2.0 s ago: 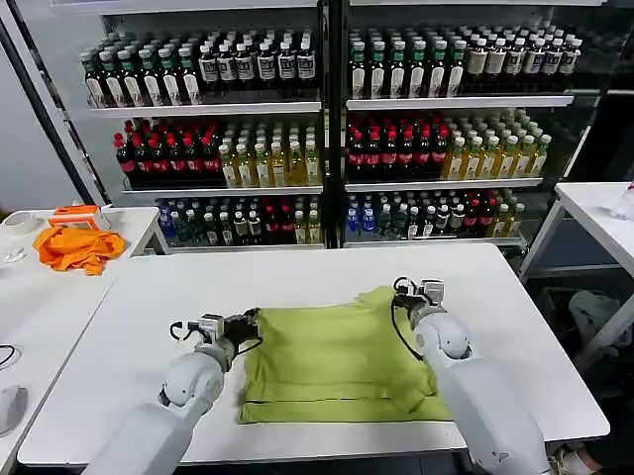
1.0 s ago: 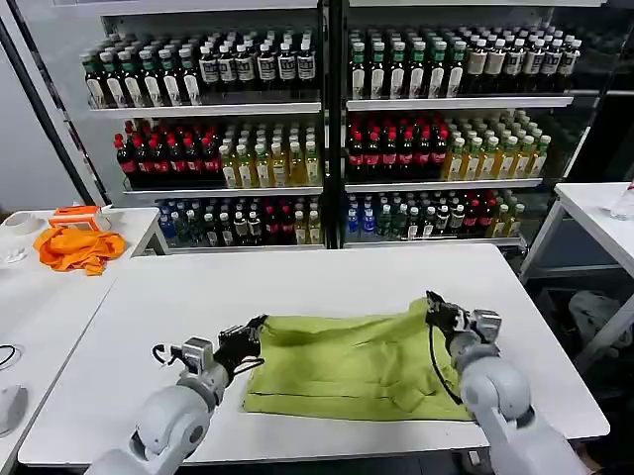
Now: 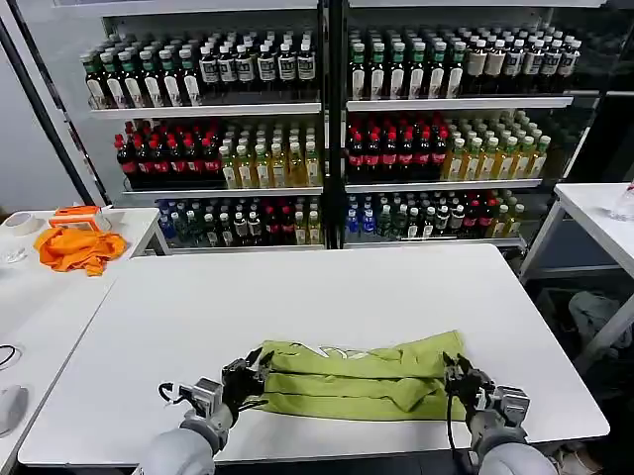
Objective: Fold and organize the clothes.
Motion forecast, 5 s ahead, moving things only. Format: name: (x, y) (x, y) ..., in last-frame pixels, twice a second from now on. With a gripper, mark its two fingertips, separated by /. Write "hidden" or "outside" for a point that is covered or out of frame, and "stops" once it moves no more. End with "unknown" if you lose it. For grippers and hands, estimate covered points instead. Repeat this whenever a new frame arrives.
green t-shirt: (364, 381) (364, 381) (364, 381) (356, 381) (294, 379) (286, 377) (295, 375) (300, 375) stops
robot's left gripper: (253, 350)/(285, 360) (257, 355)/(288, 361) (274, 368)/(275, 368) (266, 373)/(267, 373) (202, 368)/(203, 368) (170, 342)/(170, 341) (270, 333)/(271, 332) (317, 357)/(346, 350) (295, 352)/(324, 345) (234, 368)/(263, 359) (257, 367)/(260, 366)
robot's right gripper: (431, 352)/(467, 356) (437, 360)/(474, 364) (439, 360)/(476, 365) (444, 355)/(482, 360) (444, 349)/(482, 354) stops

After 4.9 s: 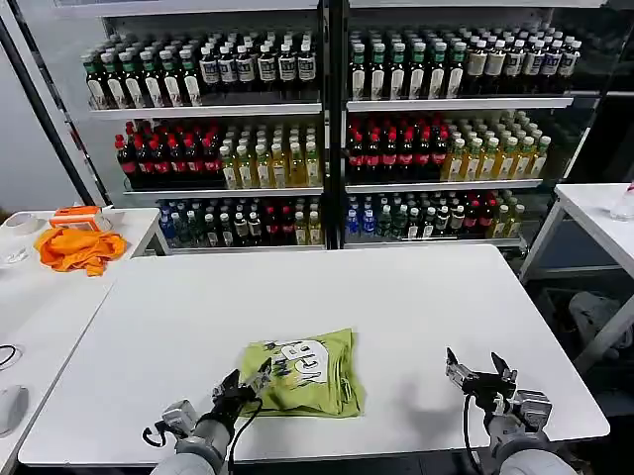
green t-shirt: (300, 377) (301, 376) (303, 375) (230, 358) (155, 338) (223, 344) (305, 339) (330, 341) (332, 341) (331, 341) (335, 336)
robot's left gripper: (248, 371)/(267, 365) (261, 368)/(261, 368) (260, 363)/(261, 363) (188, 336)/(189, 336) (156, 306)/(157, 306) (268, 335)/(269, 335) (345, 327)/(378, 332) (357, 306)/(391, 309) (253, 307)/(287, 303) (212, 322)/(248, 316) (201, 328)/(237, 322)
robot's right gripper: (447, 347)/(485, 350) (450, 348)/(488, 352) (451, 348)/(489, 352) (452, 342)/(491, 346) (448, 344)/(487, 348) (455, 343)/(495, 347) (460, 339)/(500, 343) (442, 332)/(479, 334) (379, 328)/(410, 332) (376, 324)/(376, 324) (374, 314)/(374, 314)

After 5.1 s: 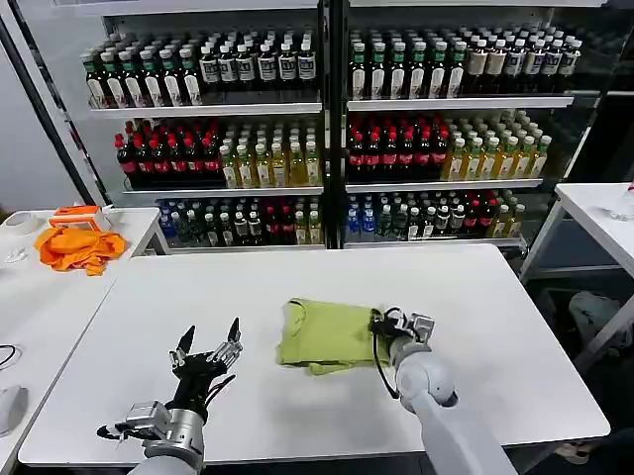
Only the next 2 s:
robot's left gripper: (201, 329)/(237, 322) (203, 330)/(241, 325) (210, 334)/(248, 333) stops
robot's right gripper: (374, 311)/(374, 311) (371, 294)/(400, 292) (407, 306)/(442, 304) (424, 325)/(464, 321) (429, 326)/(472, 322)

